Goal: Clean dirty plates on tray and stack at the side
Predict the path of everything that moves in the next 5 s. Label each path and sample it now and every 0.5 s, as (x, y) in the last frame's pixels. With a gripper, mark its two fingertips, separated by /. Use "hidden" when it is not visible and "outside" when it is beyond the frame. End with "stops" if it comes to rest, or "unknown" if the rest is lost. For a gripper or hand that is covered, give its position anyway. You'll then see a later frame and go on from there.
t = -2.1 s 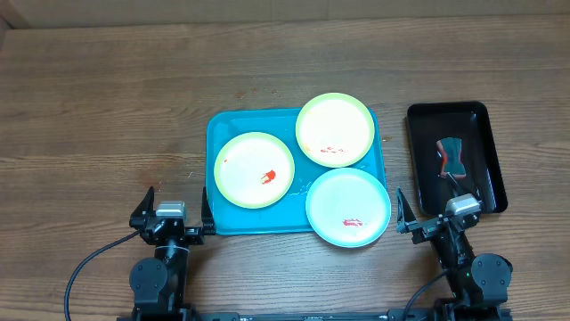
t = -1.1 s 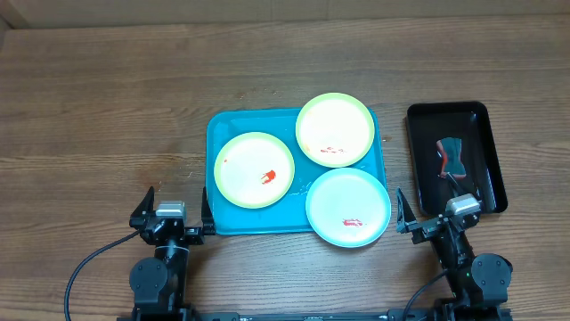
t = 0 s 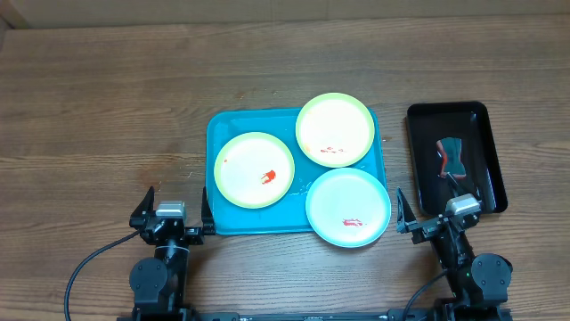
robot's left gripper: (154, 189)/(203, 189) (143, 192)/(193, 188) (139, 177)/(192, 176) (153, 154)/(203, 156) (197, 153)/(236, 151) (190, 166)/(226, 156) (204, 171)/(234, 165) (215, 176)/(230, 173) (216, 179)/(222, 177) (207, 160)/(221, 156) (208, 173)/(219, 170)
robot's right gripper: (397, 191)/(442, 178) (403, 189)/(452, 174) (414, 181)/(467, 166) (407, 150)/(456, 140) (397, 137)/(443, 133) (444, 133)/(485, 145) (457, 137)/(489, 151) (458, 136)/(488, 148) stops

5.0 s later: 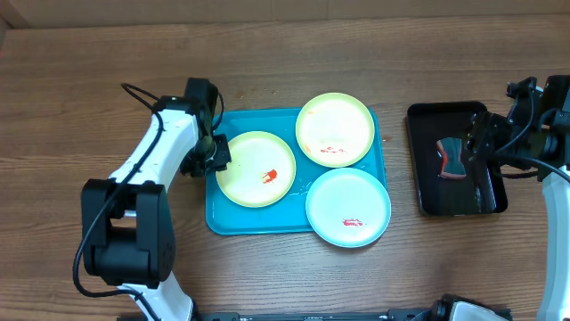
red and green sponge: (451, 158) (451, 158) (451, 158) (451, 158) (451, 158) (451, 158) (451, 158) (451, 158) (451, 157) (448, 158) (452, 146)
robot's left gripper: (208, 173)/(219, 170) (211, 177)/(221, 174) (218, 174)/(219, 173) stops
robot's right gripper: (459, 136)/(485, 147) (459, 136)/(485, 147) (459, 136)/(485, 147) (458, 134)/(480, 143) (462, 123)/(482, 131) (458, 131)/(475, 138) (454, 154)/(469, 159) (444, 161)/(457, 165) (446, 159)/(457, 162) (450, 158)/(453, 159) (448, 159)/(448, 159)

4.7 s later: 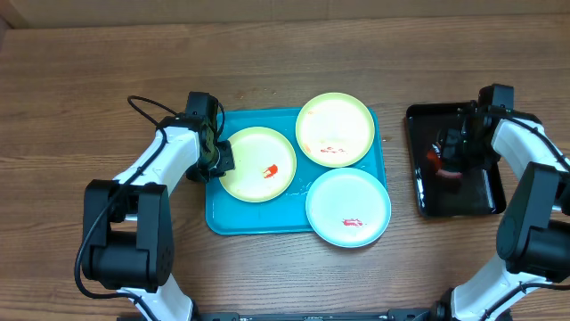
red and green sponge: (446, 159) (456, 138) (435, 135) (391, 121) (339, 133) (281, 161) (272, 166) (277, 177) (261, 170) (251, 168) (272, 170)
robot's right gripper: (447, 161)/(448, 161) (456, 140)/(456, 140) (435, 138)/(436, 138) (418, 123)/(418, 123) (315, 140)/(315, 140) (285, 162)/(285, 162) (270, 169)/(270, 169) (272, 185)/(272, 185) (267, 155)/(267, 155) (248, 173)/(248, 173) (272, 174)/(272, 174)

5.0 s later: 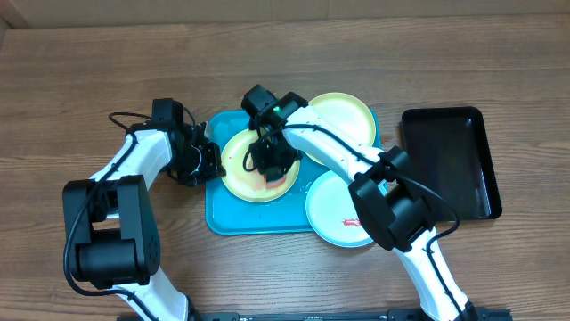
yellow plate: (260, 165) (256, 163) (256, 164) (255, 164) (257, 167) (256, 165) (255, 163) (256, 170) (255, 168) (252, 165) (236, 157)
red and green sponge: (272, 170) (253, 157) (273, 165) (273, 161) (272, 170) (269, 170) (269, 163) (279, 170) (266, 175) (269, 168) (332, 111)
robot's left gripper: (224, 174)/(224, 174) (221, 173)/(221, 173) (221, 174)/(221, 174) (220, 174)/(221, 174) (219, 174)/(219, 174) (220, 174)/(221, 174) (219, 174)/(219, 174) (220, 174)/(220, 174) (218, 175)/(218, 175) (220, 175)/(220, 175) (210, 163)/(210, 163)
robot's right gripper: (272, 174)/(272, 174) (251, 160)/(251, 160) (256, 186)/(256, 186) (277, 145)/(277, 145) (273, 188)/(273, 188) (275, 166)/(275, 166) (262, 179)/(262, 179) (282, 162)/(283, 162) (248, 175)/(248, 175) (261, 182)/(261, 182) (324, 92)/(324, 92)

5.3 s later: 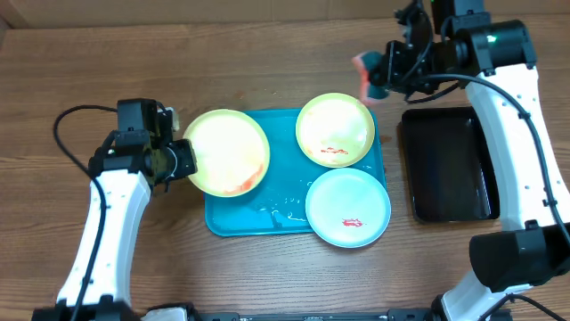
yellow plate: (226, 152) (227, 140) (238, 144) (256, 158) (189, 153) (151, 168) (147, 173) stops
light blue plate: (348, 207) (348, 207) (348, 207) (348, 207) (348, 207) (348, 207) (348, 207) (348, 207) (348, 207) (348, 207) (334, 203)
red and green sponge: (370, 77) (385, 81) (391, 83) (392, 84) stops
robot's left gripper: (185, 161)/(185, 161) (193, 155)/(193, 155) (209, 138)/(209, 138) (231, 156)/(231, 156) (158, 170)/(158, 170) (118, 200)/(118, 200) (112, 209)/(131, 189) (207, 147)/(231, 139) (298, 186)/(320, 193) (305, 201)/(314, 203) (306, 200)/(306, 200)
robot's right gripper: (373, 87)/(373, 87) (392, 89)/(392, 89) (393, 92)/(393, 92) stops

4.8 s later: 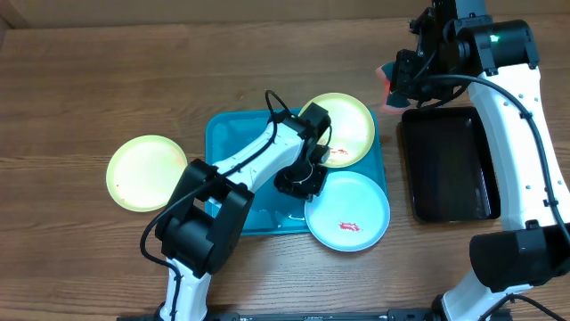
light blue plate: (347, 211) (313, 192) (267, 178) (255, 173) (260, 175) (262, 176) (263, 177) (267, 177) (266, 177) (264, 172) (261, 172)
red and green sponge: (392, 87) (392, 87) (380, 84) (321, 114) (283, 156) (285, 174) (264, 186) (287, 178) (274, 188) (275, 186) (268, 166)
robot's left gripper: (309, 200)/(309, 200) (276, 184)/(276, 184) (218, 180)/(218, 180) (219, 190)/(219, 189) (226, 192)/(226, 192) (227, 192)/(227, 192) (228, 192)/(228, 192) (231, 192)/(231, 192) (229, 192)/(230, 192) stops
robot's right gripper: (394, 96)/(394, 96) (394, 96)/(394, 96) (387, 93)/(387, 93) (320, 119)/(320, 119) (279, 162)/(279, 162) (285, 176)/(285, 176) (260, 190)/(260, 190) (288, 179)/(288, 179) (263, 170)/(263, 170) (284, 192)/(284, 192) (265, 157)/(265, 157)

